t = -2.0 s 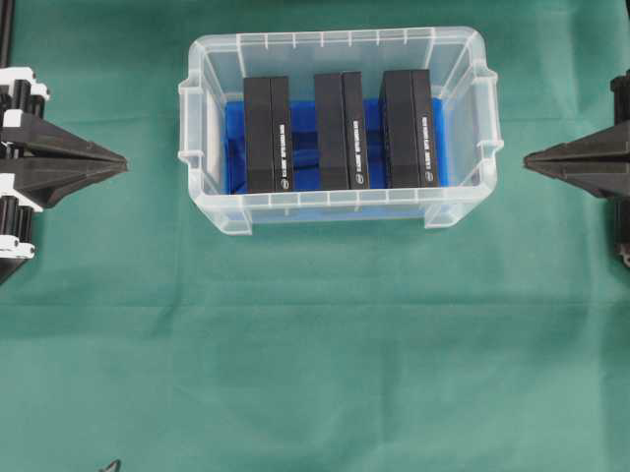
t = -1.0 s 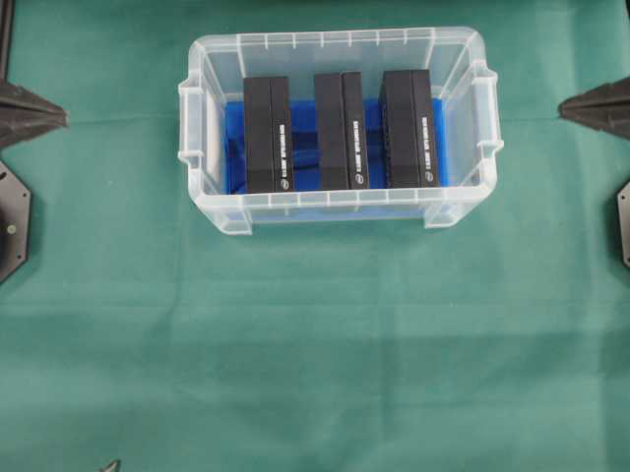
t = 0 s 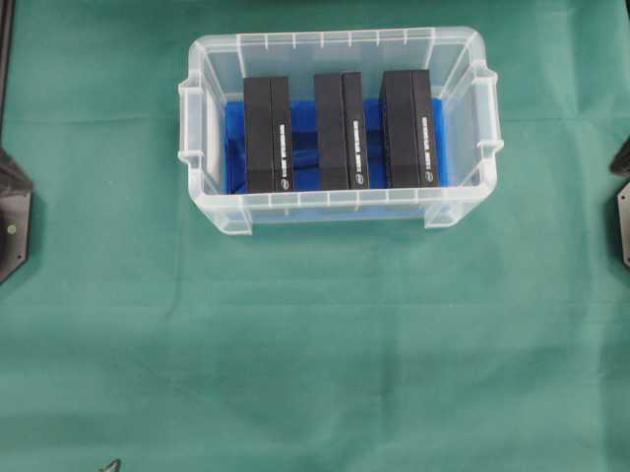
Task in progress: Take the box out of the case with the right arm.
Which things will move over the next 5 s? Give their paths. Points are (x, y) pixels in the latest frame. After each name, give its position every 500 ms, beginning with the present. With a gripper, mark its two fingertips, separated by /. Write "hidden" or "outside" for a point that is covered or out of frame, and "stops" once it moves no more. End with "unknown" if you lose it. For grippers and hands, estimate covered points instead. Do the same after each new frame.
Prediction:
robot's left gripper: (27, 184)/(26, 191) (5, 197)/(4, 204) stops
robot's right gripper: (617, 177)/(617, 174) (628, 176)/outside (627, 166)/(628, 165) outside outside outside (621, 79)/(626, 79) (581, 78)/outside (567, 78)/outside (447, 82)/(526, 83) (322, 88)/(400, 82)

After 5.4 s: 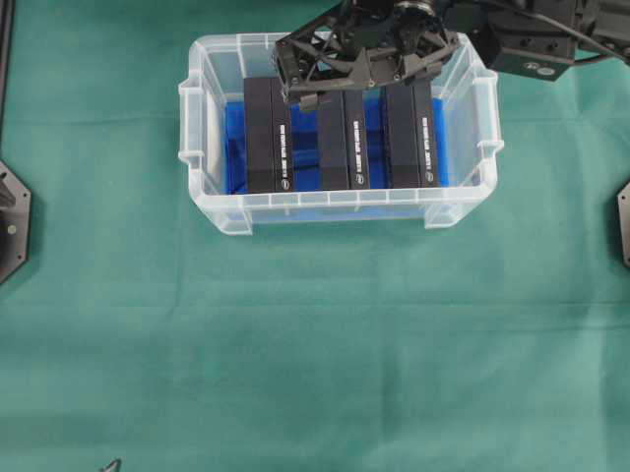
black box 1: (342, 134) (342, 134) (342, 134) (342, 134) (342, 134) (342, 134) (342, 134) (342, 133) (345, 124) (349, 89) (352, 55)
robot's right gripper: (299, 90)/(377, 82) (299, 90)/(377, 82) (299, 90)/(377, 82) (299, 89)/(377, 82) (297, 93)/(375, 85) (298, 111)/(370, 102) (305, 139)/(370, 132) (303, 152)/(366, 147) (310, 146)/(358, 143) (303, 115)/(356, 111) (311, 39)/(374, 35)

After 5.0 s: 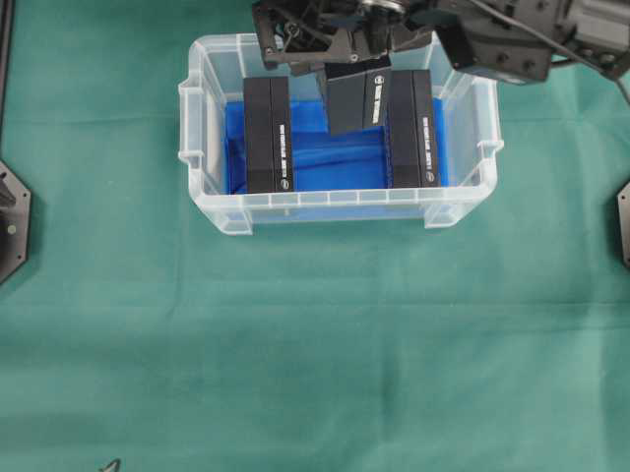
black box 1: (352, 55) (354, 57) (354, 57) (354, 57) (354, 57) (354, 57) (354, 57) (358, 116) (365, 217) (370, 280) (370, 284)
robot's right gripper: (311, 39)/(373, 35) (310, 41)/(375, 36) (311, 41)/(376, 36) (311, 41)/(377, 36) (312, 40)/(377, 35) (311, 41)/(377, 35) (311, 40)/(377, 35) (313, 48)/(379, 44) (323, 195)/(392, 191) (342, 267)/(412, 267) (343, 265)/(413, 267)

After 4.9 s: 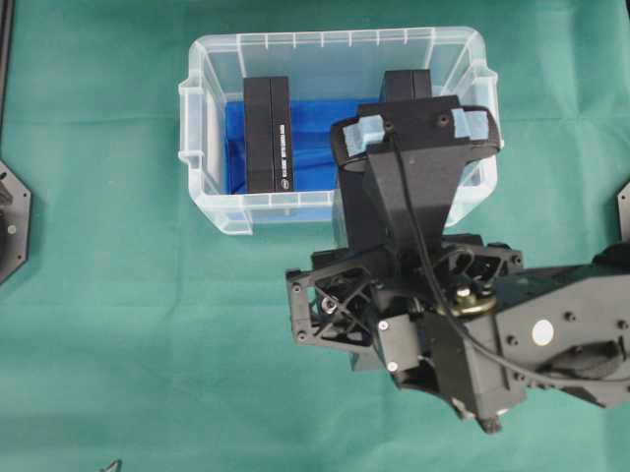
black box 1: (372, 283) hidden hidden hidden (348, 316) stops
robot's right gripper: (344, 265)/(414, 267) (333, 274)/(399, 275) (320, 284)/(378, 289) (319, 307)/(369, 312) (315, 308)/(377, 314) (315, 305)/(382, 312) (315, 287)/(391, 295) (323, 279)/(404, 288) (358, 273)/(440, 280) (466, 250)/(546, 256) (570, 231)/outside

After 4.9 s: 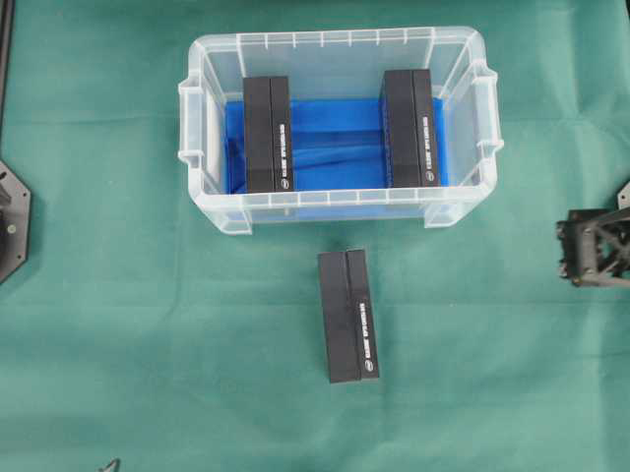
robot's right gripper: (561, 234)/outside (570, 225)/outside (565, 128)/outside (555, 82)/outside (555, 84)/outside (551, 85)/(626, 91) (451, 84)/(524, 89) (297, 69)/(372, 69) (225, 87)/(301, 85) (218, 91)/(296, 91) (214, 93)/(292, 93)

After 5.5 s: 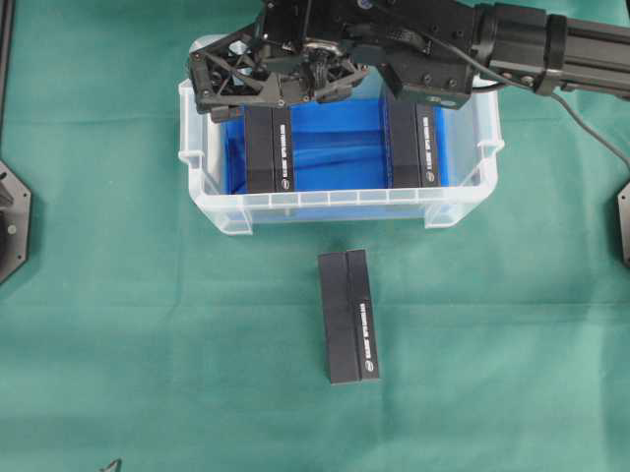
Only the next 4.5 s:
black box 2: (269, 137) (269, 137) (269, 137) (269, 137) (269, 137) (269, 137) (270, 137) (273, 136) (277, 134) (273, 124)
robot's right gripper: (214, 94)/(292, 94) (215, 94)/(292, 94) (215, 94)/(292, 94) (214, 94)/(292, 94) (225, 110)/(299, 108) (231, 133)/(299, 128) (236, 141)/(302, 139) (243, 145)/(293, 146) (243, 144)/(292, 146) (239, 124)/(291, 127)

